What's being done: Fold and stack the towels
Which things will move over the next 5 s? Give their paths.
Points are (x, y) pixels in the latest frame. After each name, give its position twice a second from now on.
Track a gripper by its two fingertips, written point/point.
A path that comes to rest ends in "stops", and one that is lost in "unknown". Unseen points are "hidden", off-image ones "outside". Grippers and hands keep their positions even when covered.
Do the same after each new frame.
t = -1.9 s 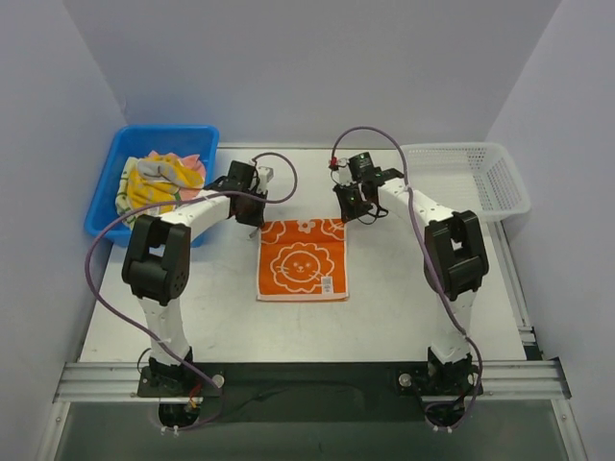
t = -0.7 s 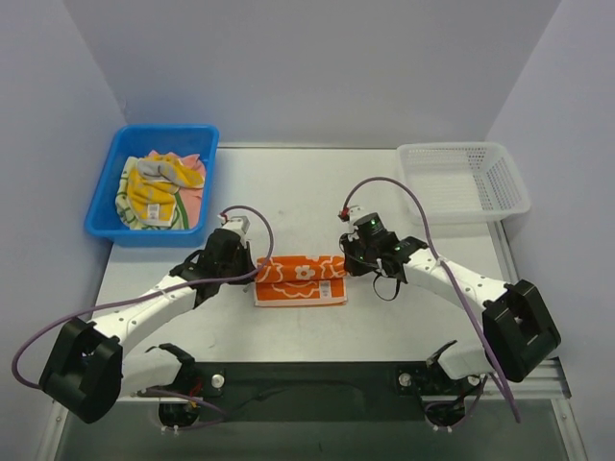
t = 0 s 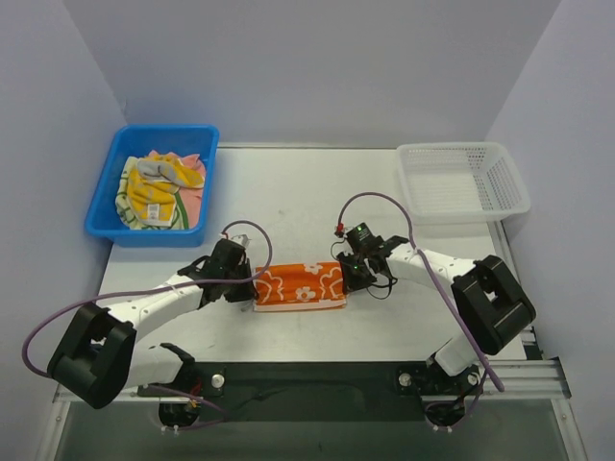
orange towel with white pattern: (300, 287) (300, 286) (299, 291) (299, 292) (300, 294) (299, 293) (302, 289) (304, 277) (305, 266) stops
robot's left gripper: (256, 295)/(256, 295) (254, 281)/(254, 281) (253, 304)/(255, 303) (243, 296)/(265, 290) (262, 313)/(272, 312) (258, 308)/(276, 303) (267, 275)/(272, 273) (272, 263)/(274, 261) (269, 249)/(277, 245) (269, 278)/(273, 275) (266, 258)/(288, 252)
robot's right gripper: (345, 289)/(345, 289) (345, 278)/(345, 278) (343, 296)/(343, 296) (335, 282)/(343, 281) (330, 298)/(332, 298) (326, 289)/(331, 289) (303, 269)/(311, 270) (319, 246)/(326, 250) (312, 238)/(322, 240) (330, 276)/(336, 280) (344, 249)/(360, 256)

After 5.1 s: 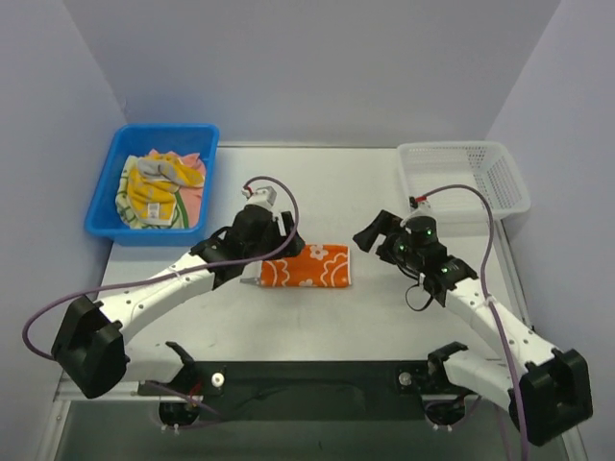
orange towel with white pattern: (306, 266) (307, 267) (305, 266) (304, 264) (295, 263) (295, 263) (296, 263) (296, 262) (299, 264) (340, 232) (385, 198)
robot's left gripper: (278, 247)/(304, 243) (329, 263)/(355, 274) (339, 272)/(357, 284) (343, 279)/(343, 279) (327, 280)/(327, 280) (329, 274)/(329, 274) (328, 272)/(328, 272) (329, 270)/(329, 270) (322, 263)/(345, 271) (238, 228)/(269, 226) (222, 248)/(253, 246)
robot's right gripper: (356, 237)/(377, 245) (400, 263)/(429, 279) (406, 273)/(434, 290) (401, 273)/(429, 290) (371, 268)/(392, 285) (334, 251)/(346, 269) (322, 250)/(333, 269) (315, 254)/(324, 268) (325, 265)/(325, 265) (354, 232)/(354, 232) (410, 175)/(411, 175)

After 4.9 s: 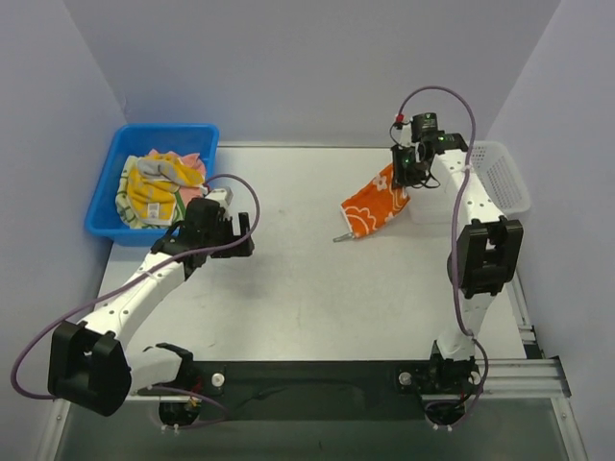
orange towel with white pattern: (376, 204) (410, 186) (439, 188) (447, 194) (451, 194) stops
yellow and grey duck towel: (160, 187) (160, 187) (160, 187) (160, 187) (160, 187) (160, 187) (160, 187) (160, 185) (162, 169) (189, 105) (307, 196)
robot's left gripper: (222, 247)/(253, 245) (230, 256)/(261, 258) (234, 261)/(264, 264) (234, 263)/(264, 266) (234, 263)/(264, 266) (229, 243)/(261, 242) (154, 192)/(181, 173) (137, 205)/(152, 191) (132, 172)/(133, 172) (180, 49)/(180, 49) (269, 194)/(270, 194)
robot's right gripper: (394, 184)/(395, 184) (434, 169)/(435, 169) (461, 176)/(462, 176) (465, 176)/(466, 175) (470, 185)/(494, 181) (459, 158)/(493, 168) (401, 200)/(435, 207) (368, 224)/(397, 227) (365, 226)/(393, 229) (365, 225)/(393, 228) (369, 229)/(397, 231)

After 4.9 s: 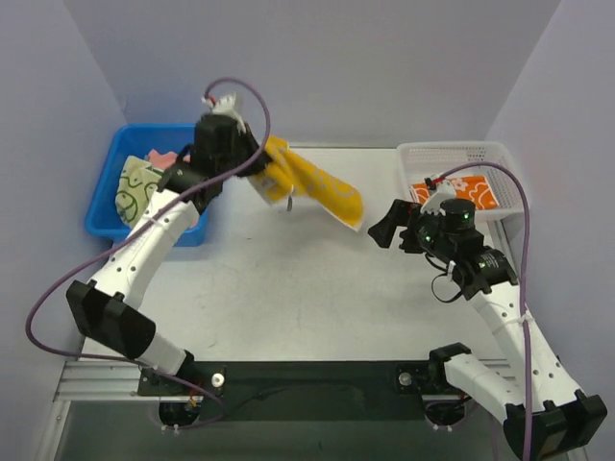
yellow and grey duck towel: (307, 183) (305, 270) (304, 296) (304, 281) (304, 265) stops
robot's left gripper: (269, 157)/(269, 157) (250, 304)/(278, 302) (294, 258)/(313, 262) (276, 276)/(289, 273) (269, 242)/(289, 232) (280, 253)/(307, 259) (302, 306)/(317, 322) (314, 306)/(328, 322) (331, 313)/(333, 314) (304, 268)/(323, 277) (300, 284)/(319, 291)
robot's right gripper: (369, 227)/(397, 228) (362, 262)/(386, 265) (375, 278)/(387, 281) (355, 256)/(364, 257) (330, 201)/(346, 203) (355, 255)/(374, 259) (386, 272)/(412, 286) (391, 276)/(417, 292) (393, 278)/(419, 294) (393, 277)/(418, 293) (378, 282)/(403, 293)

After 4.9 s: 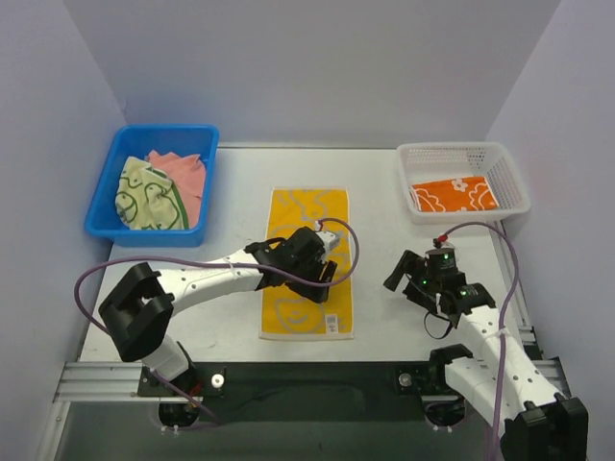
yellow and grey duck towel: (307, 264) (310, 266) (312, 275) (312, 290) (312, 290) (312, 290) (312, 290) (312, 290) (312, 290) (312, 289) (308, 269)
robot's left gripper: (308, 288)/(326, 297) (273, 279)/(290, 278) (280, 310)/(295, 307) (261, 269)/(283, 267) (253, 209)/(272, 210) (254, 213)/(271, 214) (259, 213)/(271, 215) (260, 213)/(272, 215) (261, 213)/(271, 214) (268, 212)/(268, 212) (268, 197)/(268, 197)
robot's right gripper: (385, 281)/(410, 294) (333, 275)/(346, 275) (336, 309)/(346, 308) (336, 268)/(351, 266) (338, 216)/(354, 213) (337, 212)/(351, 208) (332, 206)/(348, 202) (330, 202)/(342, 199) (329, 203)/(340, 200) (333, 203)/(334, 203) (337, 194)/(338, 193)

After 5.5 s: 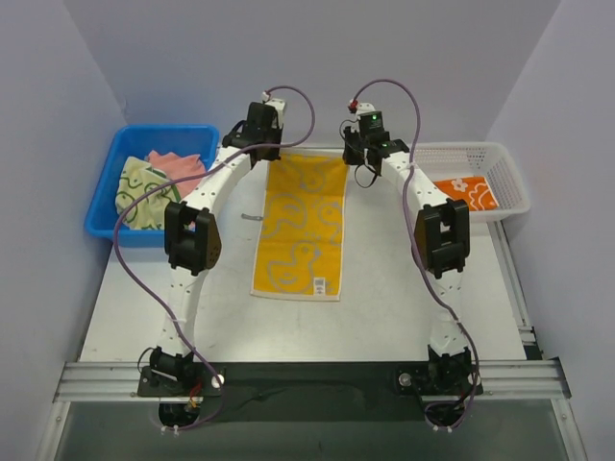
yellow and grey duck towel: (302, 227) (301, 246) (300, 259) (299, 270) (306, 252) (310, 240) (310, 245) (311, 251) (314, 252) stops
robot's left gripper: (273, 151)/(273, 151) (263, 201)/(263, 201) (255, 247)/(255, 247) (261, 283)/(261, 283) (272, 255)/(272, 255) (272, 241)/(272, 241) (268, 236)/(268, 236) (273, 267)/(273, 267) (274, 259)/(274, 259) (277, 264)/(277, 264) (279, 275)/(279, 275)
robot's right gripper: (347, 154)/(348, 153) (339, 195)/(340, 195) (336, 237)/(337, 237) (337, 274)/(338, 274) (347, 252)/(348, 252) (347, 235)/(348, 235) (346, 235)/(347, 235) (350, 252)/(351, 252) (350, 243)/(351, 243) (353, 239)/(355, 239) (353, 253)/(355, 253)

